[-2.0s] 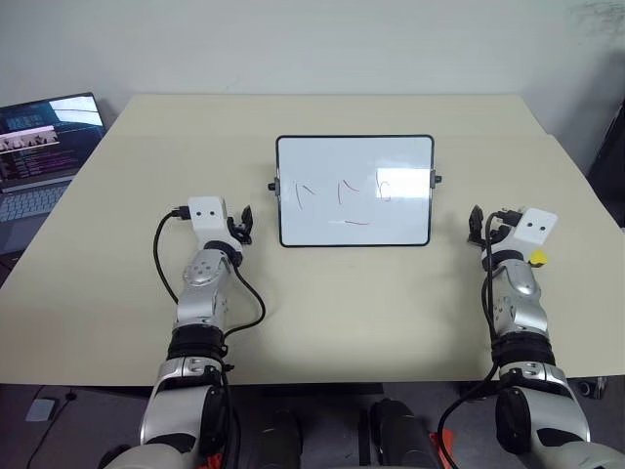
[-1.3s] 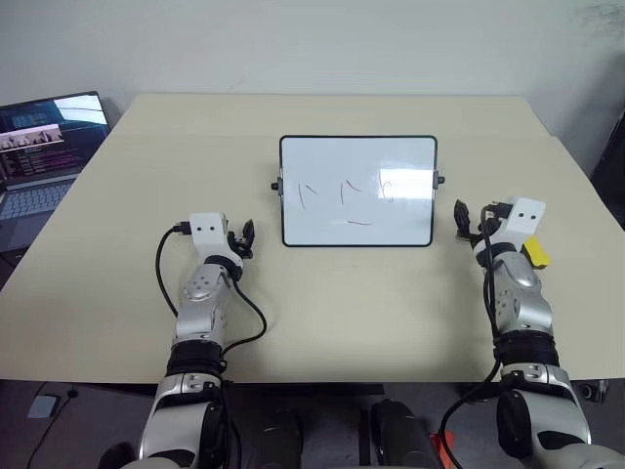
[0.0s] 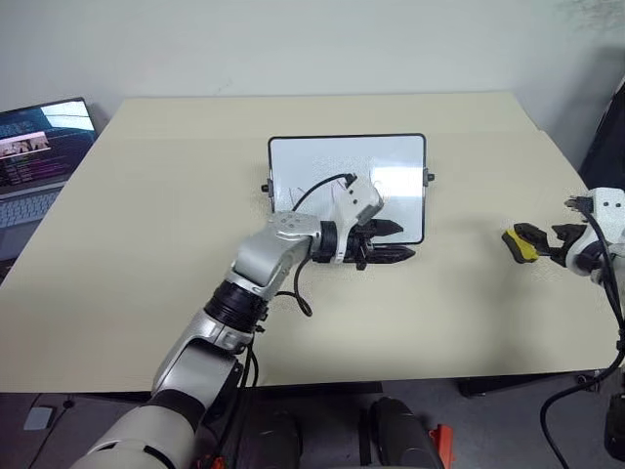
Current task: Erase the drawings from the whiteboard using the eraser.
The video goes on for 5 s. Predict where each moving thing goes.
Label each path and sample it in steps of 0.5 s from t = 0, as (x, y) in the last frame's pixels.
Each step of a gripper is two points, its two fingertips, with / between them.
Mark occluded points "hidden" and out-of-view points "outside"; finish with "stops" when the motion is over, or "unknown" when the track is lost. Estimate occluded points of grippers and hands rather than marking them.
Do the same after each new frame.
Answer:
yellow and black eraser: (520, 245) (520, 245) (520, 245) (520, 241) (517, 236) (513, 240) (510, 244) (509, 244) (510, 244) (511, 243) (477, 147)
left gripper: (404, 230)/(416, 253) (404, 237)/(415, 260) (402, 241)/(413, 265) (390, 233)/(402, 255) (373, 221)/(385, 243) (371, 224)/(383, 246) (369, 227)/(381, 249) (367, 228)/(380, 249) (365, 228)/(377, 250) (363, 229)/(375, 250) (255, 197)/(272, 216)
right gripper: (514, 226)/(551, 228) (509, 235)/(538, 236) (512, 239)/(527, 239) (516, 235)/(523, 237) (515, 228)/(523, 231) (504, 229)/(519, 230) (494, 230)/(515, 229) (494, 234)/(517, 231) (501, 238)/(516, 235) (508, 243)/(516, 238) (470, 148)/(488, 135)

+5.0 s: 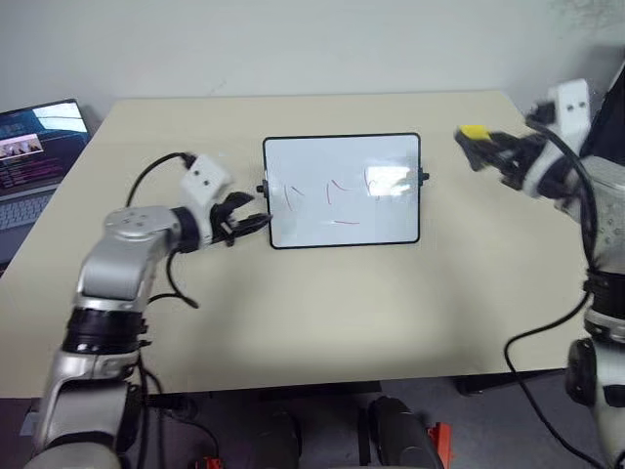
yellow and black eraser: (477, 147) (336, 154) (283, 162) (285, 188) (286, 214) (300, 188) (284, 218) (300, 186) (287, 213) (316, 177) (296, 211)
left gripper: (255, 197)/(272, 216) (242, 216)/(262, 234) (255, 227)/(272, 245) (256, 230)/(273, 249) (257, 234)/(274, 253) (257, 233)/(274, 252) stops
right gripper: (470, 148)/(488, 135) (329, 161)/(345, 144) (278, 169)/(292, 152) (280, 195)/(293, 179) (282, 221)/(294, 205) (295, 195)/(307, 179) (280, 225)/(292, 209) (294, 192)/(307, 177) (282, 220)/(295, 204) (308, 179)/(320, 164) (287, 213)/(300, 197)

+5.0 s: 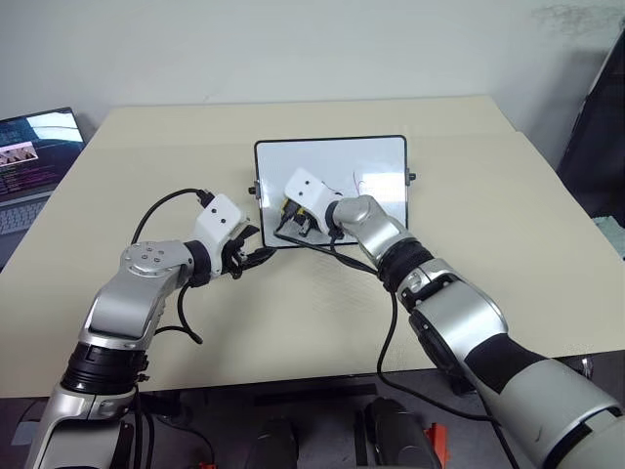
yellow and black eraser: (296, 211) (299, 211) (290, 205) (284, 205) (317, 173) (417, 163) (436, 168) (438, 145) (412, 145) (368, 152) (334, 159)
left gripper: (261, 230)/(277, 249) (260, 230)/(277, 248) (254, 229)/(271, 248) (251, 228)/(268, 247) (242, 215)/(260, 235) (230, 202)/(246, 225) (232, 199)/(249, 223) (237, 174)/(257, 199) (243, 179)/(261, 204) (247, 194)/(264, 218) (250, 207)/(266, 232)
right gripper: (287, 213)/(300, 197) (289, 212)/(302, 196) (281, 207)/(294, 192) (278, 209)/(290, 193) (311, 179)/(324, 162) (410, 172)/(423, 150) (429, 176)/(441, 155) (430, 154)/(445, 133) (405, 153)/(420, 134) (363, 160)/(376, 141) (330, 167)/(342, 149)

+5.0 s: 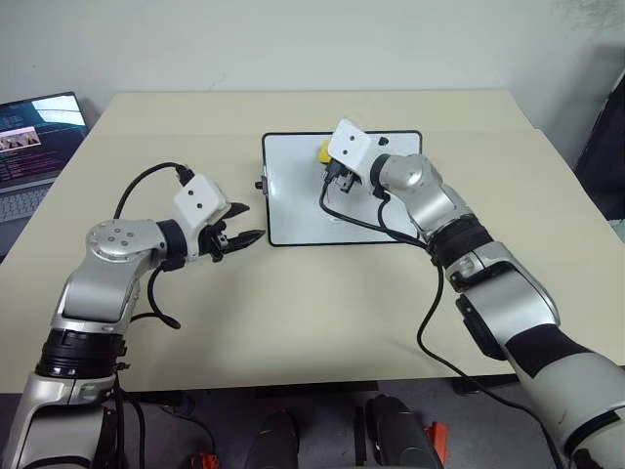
yellow and black eraser: (334, 159) (325, 182) (328, 220) (334, 183) (327, 191) (323, 202) (331, 195) (334, 211) (339, 182) (332, 191) (336, 190)
right gripper: (330, 167)/(342, 149) (322, 190)/(333, 172) (326, 228)/(334, 210) (330, 191)/(340, 173) (324, 199)/(334, 181) (321, 209)/(331, 192) (328, 202)/(339, 185) (331, 219)/(341, 201) (335, 190)/(347, 172) (330, 199)/(340, 181) (333, 198)/(343, 180)

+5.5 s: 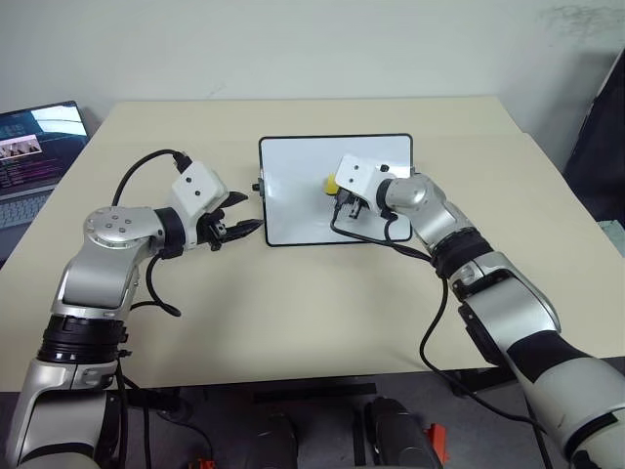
yellow and black eraser: (340, 189) (343, 202) (344, 212) (347, 216) (350, 220) (355, 224) (384, 221) (404, 221) (432, 218) (462, 203) (463, 185)
left gripper: (249, 197)/(265, 222) (247, 192)/(264, 216) (245, 189)/(263, 213) (246, 187)/(263, 211) (247, 186)/(263, 211) (247, 186)/(264, 210) (246, 187)/(263, 211) (245, 188)/(262, 212) (244, 187)/(260, 212) (246, 187)/(261, 213) (249, 182)/(265, 208)
right gripper: (337, 196)/(347, 179) (340, 210)/(349, 192) (342, 220)/(350, 202) (345, 223)/(353, 206) (349, 228)/(356, 210) (353, 232)/(360, 214) (384, 230)/(390, 212) (404, 230)/(409, 211) (431, 226)/(439, 208) (460, 211)/(468, 192) (461, 193)/(470, 174)

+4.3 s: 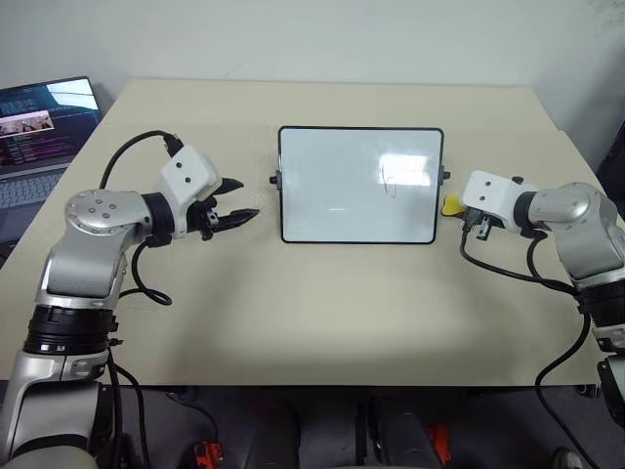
yellow and black eraser: (460, 208) (464, 195) (462, 170) (461, 161) (456, 163) (415, 163) (383, 170) (382, 197) (376, 179) (365, 183) (364, 195)
left gripper: (244, 185)/(260, 211) (248, 190)/(264, 216) (250, 171)/(268, 197) (253, 137)/(274, 164) (264, 140)/(286, 168) (269, 154)/(288, 182) (269, 165)/(287, 193) (270, 168)/(286, 195) (269, 168)/(286, 195) (269, 168)/(286, 195) (271, 176)/(287, 204)
right gripper: (459, 216)/(467, 197) (462, 203)/(471, 185) (459, 179)/(469, 159) (458, 170)/(468, 150) (453, 171)/(463, 152) (413, 171)/(422, 152) (381, 178)/(390, 160) (381, 205)/(388, 187) (374, 187)/(382, 169) (364, 191)/(370, 173) (363, 204)/(369, 184)

